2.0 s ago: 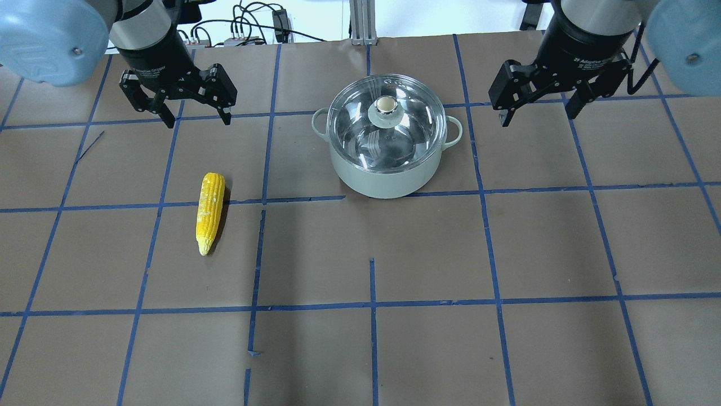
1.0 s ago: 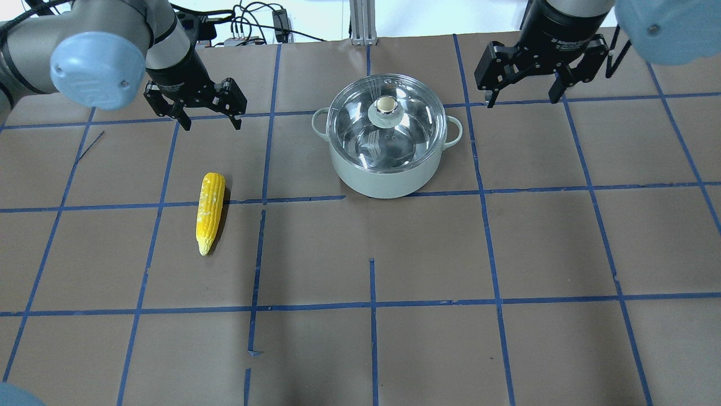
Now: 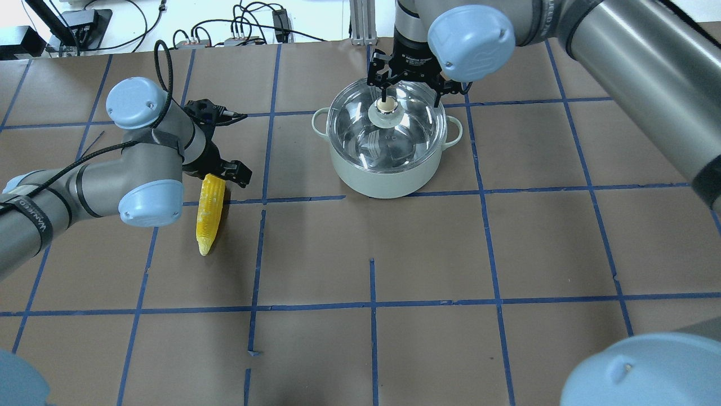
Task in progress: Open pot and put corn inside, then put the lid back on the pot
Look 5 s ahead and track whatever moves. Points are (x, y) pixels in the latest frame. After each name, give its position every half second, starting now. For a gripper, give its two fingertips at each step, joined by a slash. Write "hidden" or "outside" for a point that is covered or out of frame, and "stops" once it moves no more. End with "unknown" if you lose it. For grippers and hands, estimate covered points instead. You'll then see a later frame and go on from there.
yellow corn cob: (210, 212) (210, 212) (210, 212) (210, 212) (209, 212) (208, 213) (208, 212) (204, 200) (214, 150) (272, 114) (317, 115)
glass pot lid: (386, 121) (386, 121) (386, 121) (386, 121) (393, 113) (449, 88) (520, 101) (533, 112) (536, 118) stops
robot's left gripper: (206, 176)/(244, 183) (202, 177)/(239, 184) (199, 175)/(235, 183) (190, 187)/(226, 191) (183, 203)/(220, 203) (190, 201)/(228, 200) (197, 200)/(232, 200) (203, 189)/(217, 188) (207, 136)/(217, 135) (284, 87)/(293, 86) (345, 93)/(354, 91)
robot's right gripper: (387, 99)/(434, 105) (369, 104)/(413, 112) (369, 113)/(406, 119) (377, 113)/(400, 116) (380, 92)/(405, 95) (451, 75)/(477, 74) (511, 93)/(536, 90) (528, 103)/(553, 100) stops

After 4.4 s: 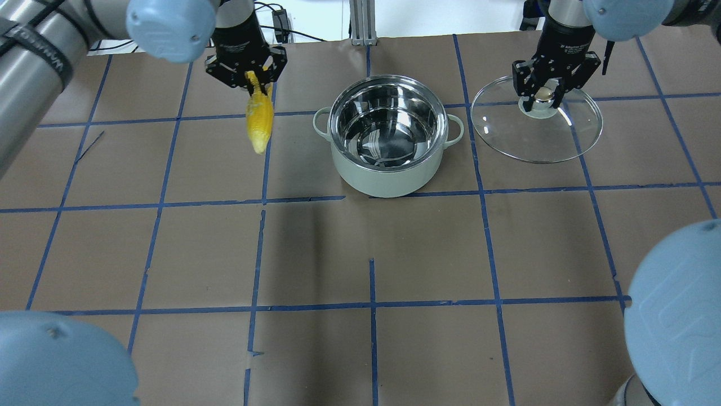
yellow corn cob: (259, 114) (304, 115) (348, 116) (384, 118) (384, 124) (384, 130) stops
glass pot lid: (536, 118) (537, 118) (537, 118) (536, 116) (530, 110) (524, 103) (497, 101) (435, 104) (397, 108) (394, 112) (390, 116)
robot's left gripper: (257, 96)/(266, 95) (336, 91)/(344, 89) (363, 97)/(371, 95) (373, 102)/(382, 99) (355, 99)/(390, 93) (313, 80)/(358, 81) (217, 109)/(264, 110) (175, 132)/(224, 129) (169, 133)/(220, 129) stops
robot's right gripper: (528, 109)/(553, 106) (529, 108)/(554, 105) (529, 108)/(554, 105) (529, 108)/(554, 105) (529, 107)/(555, 104) (529, 98)/(555, 95) (481, 88)/(507, 83) (407, 90)/(432, 89) (384, 95)/(408, 96) (376, 104)/(400, 105) (377, 108)/(401, 108)

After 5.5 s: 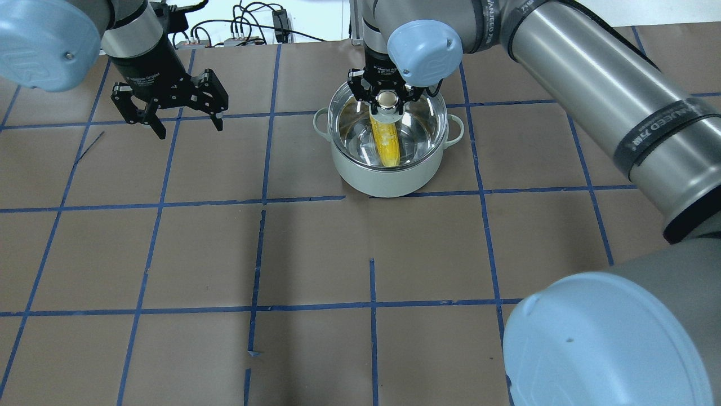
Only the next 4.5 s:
robot's left gripper: (167, 135)/(219, 127) (170, 131)/(221, 123) (178, 130)/(230, 122) (179, 135)/(233, 128) (186, 143)/(238, 136) (185, 142)/(236, 135) (181, 143)/(233, 136) stops
robot's right gripper: (377, 111)/(400, 112) (377, 112)/(400, 113) (377, 112)/(401, 112) (377, 112)/(401, 112) (370, 106)/(412, 107) (401, 94)/(448, 92) (475, 119)/(529, 114) (503, 130)/(561, 126) (502, 124)/(561, 119) (500, 114)/(558, 108)

